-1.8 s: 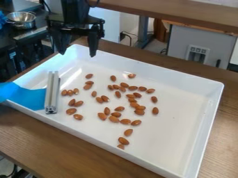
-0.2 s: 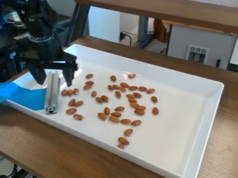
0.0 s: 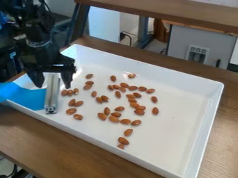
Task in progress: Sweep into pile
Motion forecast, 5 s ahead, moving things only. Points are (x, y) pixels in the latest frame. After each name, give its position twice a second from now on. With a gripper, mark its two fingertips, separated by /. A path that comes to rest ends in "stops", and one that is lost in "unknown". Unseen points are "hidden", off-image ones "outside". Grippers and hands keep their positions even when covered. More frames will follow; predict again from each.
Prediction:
silver aluminium bar: (52, 92) (52, 92) (52, 92) (59, 92) (70, 91) (88, 91) (122, 98) (156, 104) (181, 106) (123, 65) (77, 85)
brown almonds: (113, 102) (113, 102) (113, 102) (114, 102) (116, 101) (120, 101) (135, 103) (152, 105) (165, 105) (161, 105) (161, 105)
black robot gripper: (40, 88)/(68, 88) (36, 91)/(65, 91) (41, 95)/(61, 95) (51, 96)/(66, 96) (63, 95)/(77, 95) (82, 96)/(96, 96) (115, 103)/(130, 102) (149, 110)/(164, 107) (174, 111)/(190, 107) (116, 72)/(133, 69) (70, 86)/(83, 90)

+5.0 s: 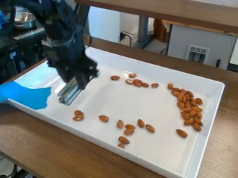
silver aluminium bar: (77, 85) (77, 101) (89, 108) (103, 116) (125, 127) (139, 132) (149, 132) (156, 130) (158, 118) (161, 109) (134, 82)
brown almonds: (161, 105) (161, 105) (161, 106) (162, 107) (166, 110) (168, 111) (169, 111) (170, 111) (171, 111) (172, 110) (173, 110)
black robot gripper: (70, 86)/(83, 90) (69, 103)/(79, 108) (81, 110)/(91, 116) (95, 118)/(105, 124) (116, 129)/(128, 136) (131, 135)/(145, 139) (140, 136)/(156, 136) (148, 135)/(165, 131) (151, 124)/(167, 119) (154, 114)/(169, 109) (127, 89)/(143, 84)

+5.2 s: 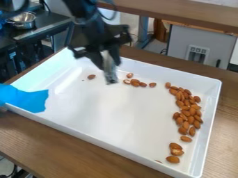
silver aluminium bar: (107, 61) (96, 67) (84, 73) (79, 79) (98, 80) (128, 84) (157, 91) (180, 98) (160, 92) (136, 89) (145, 110)
brown almonds: (173, 110) (173, 110) (173, 110) (173, 110) (173, 110) (177, 111) (184, 111) (191, 109) stops
black robot gripper: (102, 69)/(118, 65) (90, 73)/(104, 72) (77, 77)/(91, 78) (71, 81)/(84, 84) (91, 82)/(103, 85) (120, 86)/(133, 90) (148, 94)/(162, 97) (171, 102)/(186, 105) (151, 96)/(167, 99) (128, 94)/(144, 93) (140, 115)/(155, 110)

